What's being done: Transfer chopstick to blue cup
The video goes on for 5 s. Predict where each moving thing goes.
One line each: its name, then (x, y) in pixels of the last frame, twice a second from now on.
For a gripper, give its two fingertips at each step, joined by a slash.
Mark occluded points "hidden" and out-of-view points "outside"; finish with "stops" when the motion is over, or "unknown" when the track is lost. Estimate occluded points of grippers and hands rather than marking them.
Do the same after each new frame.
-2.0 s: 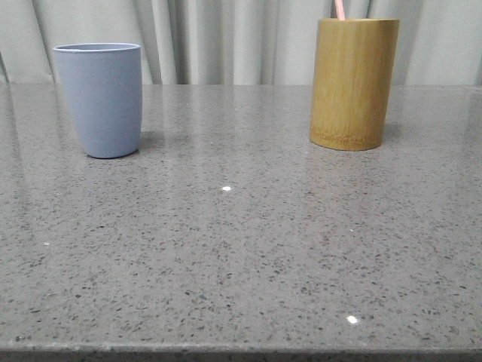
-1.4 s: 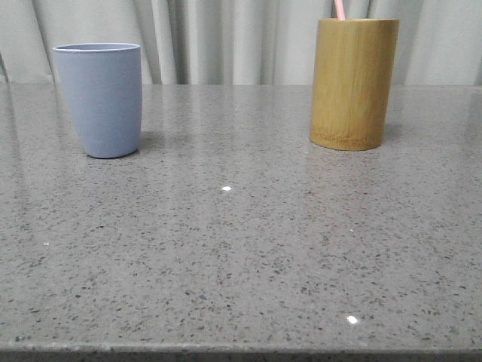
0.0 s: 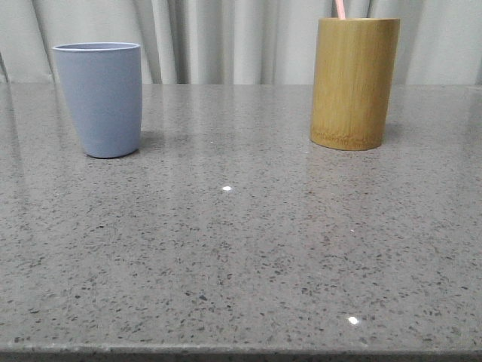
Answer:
blue cup: (102, 100) (102, 100) (102, 100) (102, 100) (102, 100) (130, 89) (166, 76) (206, 77) (228, 90) stops
black gripper: outside outside outside outside (52, 72)/(102, 62) (83, 65)/(121, 56) (122, 57)/(144, 49) (166, 61)/(179, 55) (190, 60)/(213, 55) (189, 37)/(225, 33) outside

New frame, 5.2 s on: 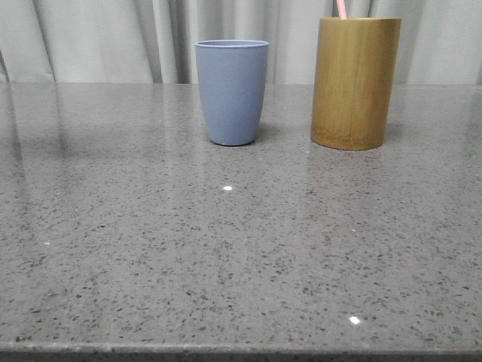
pink chopstick: (346, 45) (346, 45) (346, 45) (346, 45) (346, 45) (345, 35) (344, 19) (343, 9) hidden (241, 7) (232, 24)

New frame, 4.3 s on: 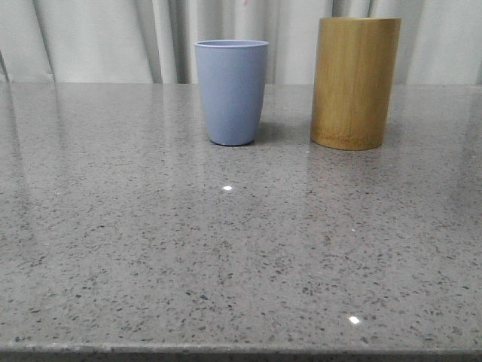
pink chopstick: (245, 0) (236, 17) (227, 35) (221, 45) stops

